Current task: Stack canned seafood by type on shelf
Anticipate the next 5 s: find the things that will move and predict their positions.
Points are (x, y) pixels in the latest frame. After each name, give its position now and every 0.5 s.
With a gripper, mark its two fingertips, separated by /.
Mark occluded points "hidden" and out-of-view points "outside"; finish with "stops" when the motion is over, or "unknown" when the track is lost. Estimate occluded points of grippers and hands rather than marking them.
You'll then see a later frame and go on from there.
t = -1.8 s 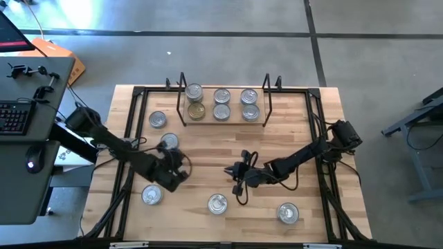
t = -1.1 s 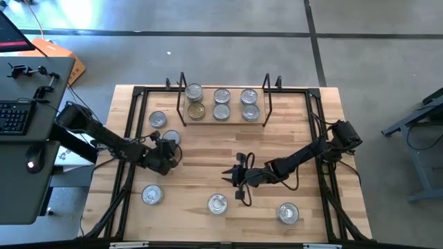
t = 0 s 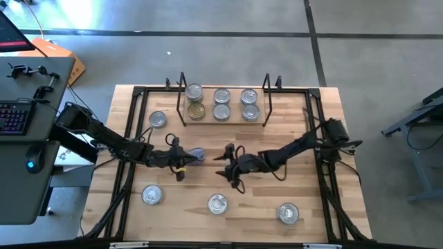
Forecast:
silver seafood can: (196, 156) (196, 156) (210, 152) (216, 133) (219, 109) (221, 95) stops
robot's right gripper: (215, 171)/(213, 160) (200, 162)/(198, 151) (213, 158)/(211, 153) (221, 110)/(221, 105) (223, 98)/(223, 93) (224, 99)/(224, 90) (228, 99)/(228, 92) (228, 102)/(228, 93) (226, 102)/(227, 91) (237, 155)/(235, 144) (284, 220)/(285, 215)

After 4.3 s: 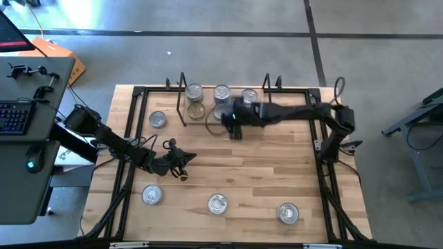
silver seafood can: (288, 214) hidden hidden (238, 164) (226, 151) (231, 155) (232, 159) (228, 160) (228, 160) (226, 160) (222, 159)
robot's left gripper: (196, 155)/(196, 155) (196, 156)/(196, 157) (197, 156)/(197, 156) (199, 156)/(199, 157) (224, 152)/(224, 153) (233, 162)/(233, 162) (225, 169)/(225, 169) (203, 148)/(203, 149) (227, 168)/(227, 171) (227, 165)/(227, 167) (223, 167)/(223, 167)
robot's right gripper: (226, 123)/(226, 112) (270, 200)/(270, 190) (279, 214)/(279, 214) (230, 172)/(230, 172) (250, 163)/(250, 163) (244, 162)/(244, 162) (241, 156)/(241, 156) (239, 175)/(240, 175) (241, 177)/(241, 177) (241, 182)/(241, 182) (236, 180)/(236, 173)

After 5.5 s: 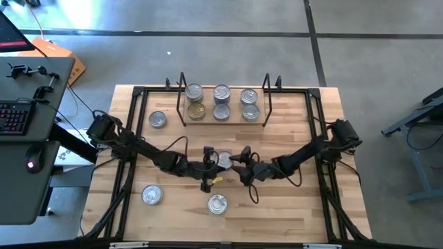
silver seafood can: (224, 160) (223, 143) (222, 126) (221, 109) stops
robot's left gripper: (224, 169)/(224, 169) (224, 168)/(224, 168) (196, 154)/(197, 156) (191, 160)/(192, 162) (191, 159)/(192, 161) (191, 160)/(192, 162) (163, 198)/(163, 198) (182, 188)/(182, 188) (175, 196)/(175, 196) (189, 174)/(189, 174) (170, 185)/(170, 185)
robot's right gripper: (231, 167)/(229, 159) (227, 169)/(226, 164) (221, 139)/(221, 135) (226, 114)/(226, 109) (225, 119)/(225, 109) (212, 148)/(211, 139) (232, 193)/(231, 188) (246, 176)/(246, 173) (238, 170)/(238, 166) stops

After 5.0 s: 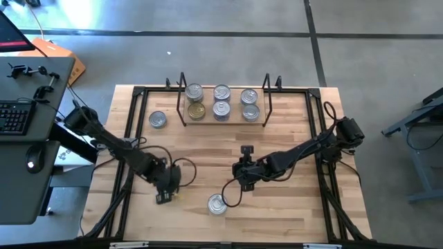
silver seafood can: hidden (203, 173) (207, 174) (214, 173) (221, 169) (229, 165) (236, 147) (242, 122) hidden hidden hidden
robot's left gripper: (170, 185)/(170, 185) (201, 172)/(201, 172) (204, 181)/(201, 187) (211, 176)/(211, 176) (223, 172)/(223, 172) (228, 165)/(228, 165) (213, 161)/(213, 161) (206, 167)/(206, 167) (203, 170)/(203, 171) stops
robot's right gripper: (236, 167)/(236, 164) (236, 167)/(236, 164) (222, 172)/(222, 169) (231, 174)/(231, 170) (232, 175)/(232, 168) (229, 171)/(229, 161) (237, 160)/(238, 155) (246, 112)/(246, 106) (247, 95)/(247, 90) stops

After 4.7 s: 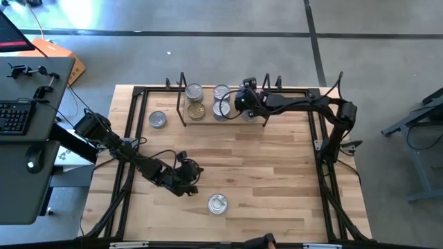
silver seafood can: (158, 120) (158, 120) (158, 120) hidden hidden (183, 144) (211, 168) (233, 160) (235, 157) (240, 160) (244, 160)
robot's left gripper: (203, 170)/(203, 170) (203, 170)/(203, 170) (173, 143)/(173, 143) (160, 125)/(160, 125) (158, 120)/(158, 120) (177, 149)/(177, 149) (209, 165)/(209, 165) (231, 167)/(231, 167) (229, 161)/(228, 167) (239, 167)/(239, 167) (244, 166)/(244, 166)
robot's right gripper: (247, 96)/(246, 88) (244, 103)/(245, 93) (220, 162)/(219, 151) (229, 174)/(231, 163) (228, 171)/(230, 161) (236, 182)/(236, 170) (238, 182)/(238, 169) (242, 182)/(243, 170) (249, 184)/(251, 173) (249, 177)/(248, 167) (242, 172)/(242, 163)

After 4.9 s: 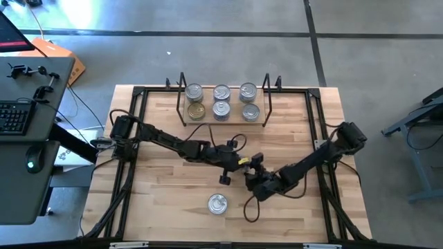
silver seafood can: (244, 163) (244, 148) (243, 132) (247, 121) (251, 109) stops
silver seafood can: (217, 204) (217, 204) (217, 204) (217, 204) (217, 204) (217, 204) (217, 204) (217, 204) (208, 187) (203, 175) (206, 173)
robot's left gripper: (244, 166)/(244, 166) (232, 165)/(232, 165) (216, 171)/(216, 171) (213, 168)/(213, 168) (213, 168)/(213, 168) (213, 169)/(213, 169) (206, 194)/(206, 194) (214, 205)/(214, 205) (210, 183)/(210, 183) (207, 179)/(207, 183) (209, 179)/(209, 179)
robot's right gripper: (244, 172)/(243, 163) (246, 170)/(246, 165) (243, 137)/(244, 132) (249, 111)/(250, 106) (249, 116)/(249, 107) (243, 128)/(244, 116) (234, 186)/(233, 173) (240, 176)/(242, 164) (239, 173)/(242, 161) (239, 171)/(242, 160) (239, 186)/(238, 174)

